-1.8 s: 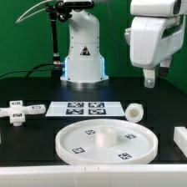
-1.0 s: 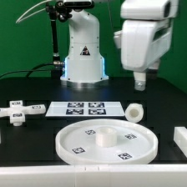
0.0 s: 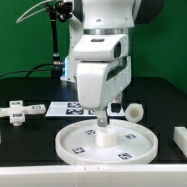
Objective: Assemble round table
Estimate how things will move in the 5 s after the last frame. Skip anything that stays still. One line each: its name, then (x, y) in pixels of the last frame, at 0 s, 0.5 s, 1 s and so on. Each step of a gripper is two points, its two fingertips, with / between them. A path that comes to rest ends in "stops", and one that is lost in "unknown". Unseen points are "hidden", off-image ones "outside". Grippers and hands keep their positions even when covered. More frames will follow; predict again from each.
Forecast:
white round tabletop: (107, 143) (107, 143) (107, 143) (114, 145) (121, 147) (128, 147) (131, 147) stops
gripper: (104, 125)/(115, 113) (105, 143)/(115, 129) (100, 150)/(111, 135) (103, 147)/(110, 137) (112, 149)/(118, 139) (128, 151)/(133, 141) (128, 151)/(133, 142) (116, 141)/(125, 128) (124, 115)/(140, 107) (127, 115)/(144, 107) (122, 112)/(150, 107)

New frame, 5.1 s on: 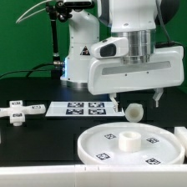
white cylindrical table leg: (134, 112) (134, 112) (134, 112) (134, 112) (134, 112) (134, 112) hidden hidden hidden hidden (138, 96)
gripper: (122, 111)/(151, 108) (122, 111)/(152, 109) (123, 111)/(151, 113) (116, 113)/(145, 113) (116, 112)/(145, 112) (121, 112)/(149, 111) (121, 116)/(148, 116) (123, 117)/(146, 117) (126, 117)/(143, 117) (129, 102)/(147, 101) (130, 103)/(149, 101)

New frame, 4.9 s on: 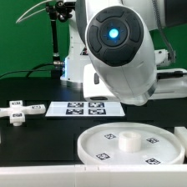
white cylindrical table leg: (138, 96) (139, 95) (144, 101) (138, 103) (132, 105) (128, 104) (131, 107) (134, 110) (133, 114) (132, 117) (132, 118)
gripper: (130, 101)/(149, 99) (130, 98)/(150, 94) (135, 101)/(156, 97) (128, 91)/(151, 85) (120, 95)/(144, 92) (117, 93)/(140, 89) (119, 97)/(140, 94) (126, 100)/(146, 97) (125, 103)/(146, 99) (124, 107)/(144, 103) (124, 107)/(145, 104)

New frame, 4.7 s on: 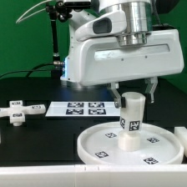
gripper: (124, 107)/(144, 104) (120, 108)/(148, 104) (117, 103)/(150, 97) (106, 99)/(140, 93) (109, 101)/(142, 93) (116, 106)/(148, 95) (114, 113)/(146, 101) (120, 111)/(141, 103) (120, 110)/(140, 104) (119, 107)/(142, 105) (119, 105)/(141, 106)

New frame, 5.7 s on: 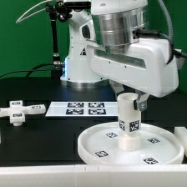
white cylindrical table leg: (129, 117) (133, 117) stops
gripper: (124, 102)/(139, 109) (132, 101)/(139, 109) (136, 99)/(144, 110) (130, 100)/(152, 109) (121, 103)/(154, 105) (119, 106)/(155, 103) (121, 109)/(154, 100) (122, 112)/(145, 100) (130, 114)/(141, 100) (137, 117)/(135, 103) (138, 117)/(132, 105)

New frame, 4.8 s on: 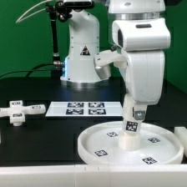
white round tabletop: (131, 146) (128, 146) (126, 147) (124, 148) (124, 148) (128, 148) (131, 146) (131, 147) stops
white cylindrical table leg: (134, 117) (131, 118) (128, 119) (125, 119) (124, 119) (126, 119) (129, 119) (129, 119) (129, 119) stops
gripper: (138, 117)/(132, 103) (135, 116)/(131, 107) (128, 117)/(126, 108) (122, 117)/(128, 108) (115, 117)/(130, 109) (116, 116)/(137, 110) (118, 114)/(140, 111) (118, 111)/(139, 113) (122, 110)/(139, 114) (129, 109)/(138, 116) (129, 108)/(141, 118)

